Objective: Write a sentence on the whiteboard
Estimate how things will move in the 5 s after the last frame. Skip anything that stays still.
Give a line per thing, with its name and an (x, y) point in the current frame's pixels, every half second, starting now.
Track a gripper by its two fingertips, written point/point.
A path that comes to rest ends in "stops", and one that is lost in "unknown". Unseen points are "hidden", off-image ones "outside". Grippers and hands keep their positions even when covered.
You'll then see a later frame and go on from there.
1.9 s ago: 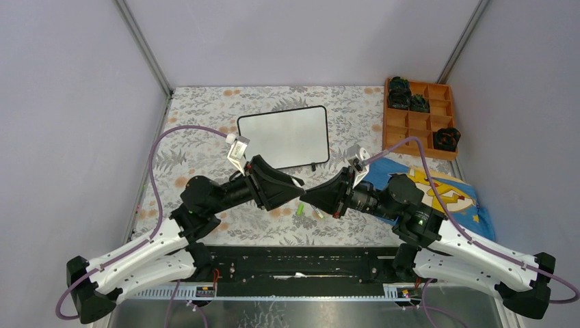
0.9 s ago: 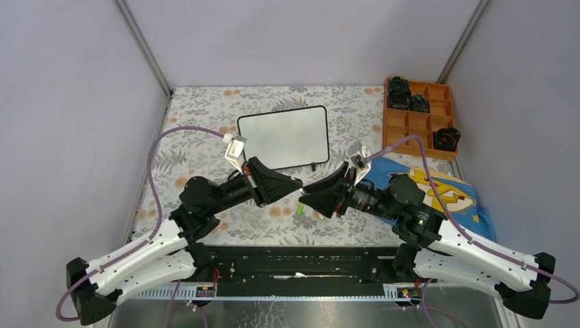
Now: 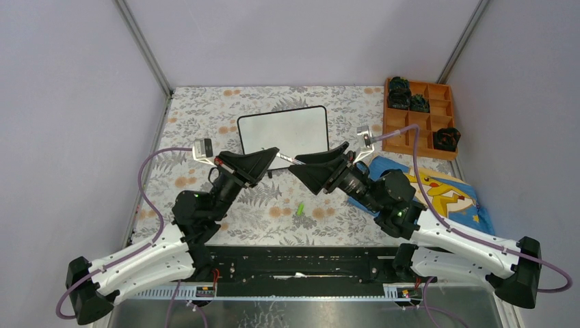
white marker pen: (285, 158) (284, 156) (284, 155) (284, 155) (284, 155) (284, 155) (300, 155) (330, 155) (340, 159) hidden hidden
robot's left gripper: (277, 148)/(277, 148) (274, 146)/(274, 146) (275, 147)/(275, 147) (274, 147)/(274, 147) (274, 147)/(274, 147) (275, 147)/(275, 147) (278, 151)/(275, 148) (237, 157)/(242, 151) (225, 169)/(253, 168) (221, 164)/(246, 160) (244, 171)/(263, 165)
robot's right gripper: (291, 165)/(297, 155) (290, 155)/(293, 150) (288, 154)/(290, 151) (287, 154)/(289, 151) (288, 153)/(289, 152) (288, 153)/(289, 152) (289, 152)/(290, 151) (329, 150)/(331, 149) (336, 161)/(339, 160) (337, 170)/(340, 169) (333, 173)/(335, 172)

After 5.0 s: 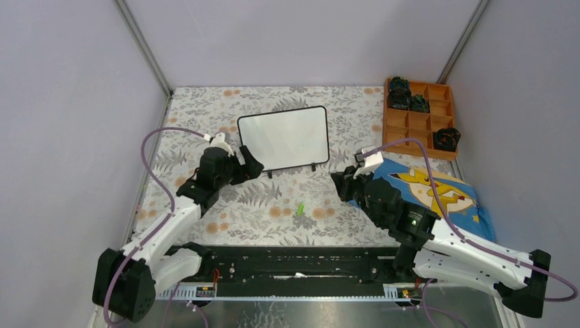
black-framed whiteboard: (284, 138) (284, 138) (284, 138) (284, 138) (284, 138) (285, 138) (292, 143) (300, 152) stops
white marker pen: hidden hidden (348, 181) (348, 181) (348, 181) (348, 181) (347, 179) (345, 179) (345, 178) (340, 178) (331, 176)
robot's left gripper: (243, 170)/(262, 165) (257, 180)/(274, 176) (263, 177)/(275, 174) (265, 177)/(275, 175) (269, 174)/(274, 173) (270, 174)/(273, 173) (276, 178)/(278, 178) (282, 188)/(285, 188) (276, 193)/(289, 191) (262, 184)/(286, 184) (232, 158)/(255, 152)

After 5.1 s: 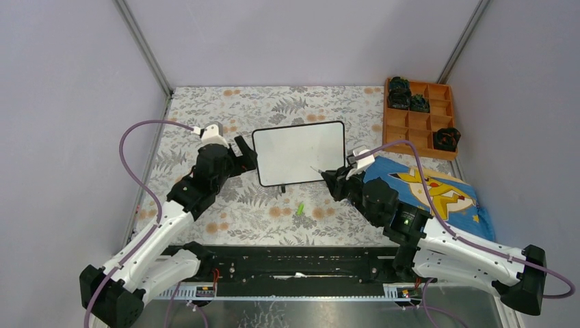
white marker pen: (328, 176) (324, 171) (321, 170) (318, 168) (311, 168) (305, 167) (297, 167) (293, 168) (290, 170) (286, 171) (283, 169)
robot's left gripper: (231, 159)/(255, 152) (222, 155)/(240, 145) (224, 149)/(240, 136) (236, 139)/(250, 131) (248, 147)/(261, 143) (241, 146)/(256, 142) (252, 158)/(261, 155) (255, 158)/(260, 156) stops
robot's right gripper: (323, 172)/(326, 171) (319, 167)/(322, 166) (319, 161)/(322, 160) (313, 163)/(316, 162) (307, 164)/(309, 163) (302, 163)/(304, 162) (295, 165)/(297, 163) (293, 166)/(295, 165) (287, 170)/(289, 168) (284, 169)/(286, 168) (280, 167)/(282, 165)

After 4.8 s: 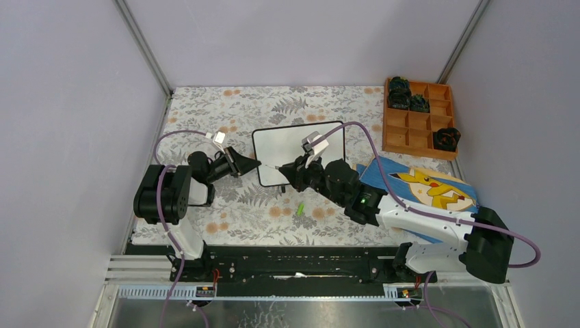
white marker pen: (283, 169) (285, 169) (285, 169) (287, 167) (287, 162) (283, 156) (281, 153) (281, 152) (282, 153) (286, 155) (291, 151)
robot's right gripper: (281, 167)/(283, 166) (282, 166)/(284, 165) (282, 166)/(284, 165) (282, 166)/(284, 165) (285, 156)/(287, 155) (278, 149)/(280, 148) (276, 147)/(279, 146) (277, 146)/(279, 146) (279, 147)/(282, 146) (284, 151)/(286, 150) (290, 141)/(293, 141)

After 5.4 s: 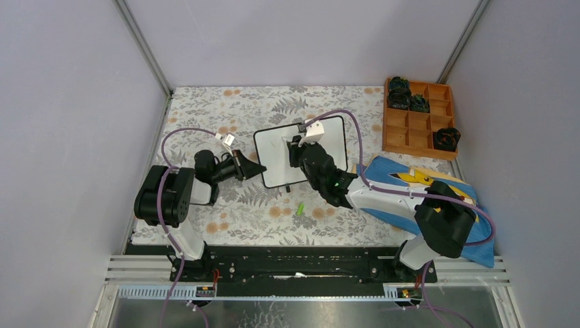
white marker pen: (294, 148) (291, 152) (289, 160) (290, 161) (296, 155) stops
robot's right gripper: (290, 142)/(292, 142) (286, 145)/(289, 145) (283, 157)/(285, 156) (290, 157)/(293, 156) (292, 150)/(294, 149) stops

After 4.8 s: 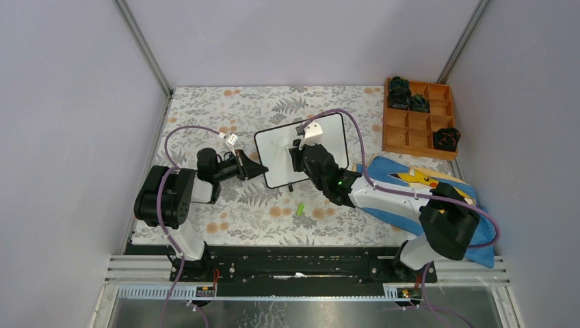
white marker pen: (294, 153) (295, 152) (301, 149) (300, 151) (299, 153) (301, 154) (303, 154) (304, 152) (303, 149) (303, 148) (313, 144)
robot's right gripper: (292, 149)/(294, 149) (291, 150)/(293, 149) (299, 143)/(302, 142) (297, 146)/(299, 146) (297, 147)/(299, 147) (298, 151)/(301, 150) (301, 151)/(304, 151) (303, 150)/(305, 149) (302, 145)/(304, 144) (302, 145)/(304, 144) (312, 139)/(315, 138)

